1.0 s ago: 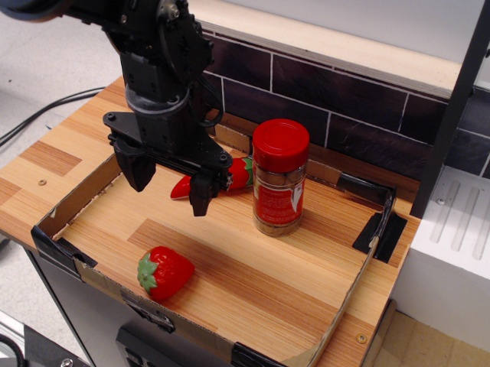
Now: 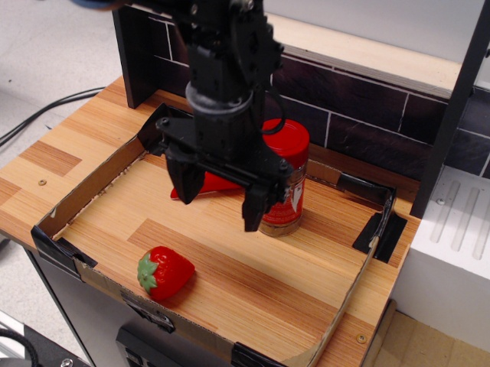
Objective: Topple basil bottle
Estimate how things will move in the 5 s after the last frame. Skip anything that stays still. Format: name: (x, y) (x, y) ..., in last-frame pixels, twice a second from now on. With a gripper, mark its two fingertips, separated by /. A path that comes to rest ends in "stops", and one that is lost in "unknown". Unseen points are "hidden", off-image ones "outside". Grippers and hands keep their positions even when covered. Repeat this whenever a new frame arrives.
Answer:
basil bottle with red lid: (279, 177) (279, 177) (279, 177) (282, 174) (286, 171) (294, 177) (303, 172) (304, 192) (309, 206) (310, 228) (308, 232)
black robot gripper: (187, 203)/(251, 230) (210, 183)/(277, 207) (237, 164)/(306, 183) (244, 159)/(311, 176) (251, 156)/(317, 170) (256, 166)/(323, 179) (262, 168)/(329, 184) (262, 217)/(327, 233) (266, 242)/(331, 256) (269, 246)/(338, 262) (264, 232)/(333, 247)

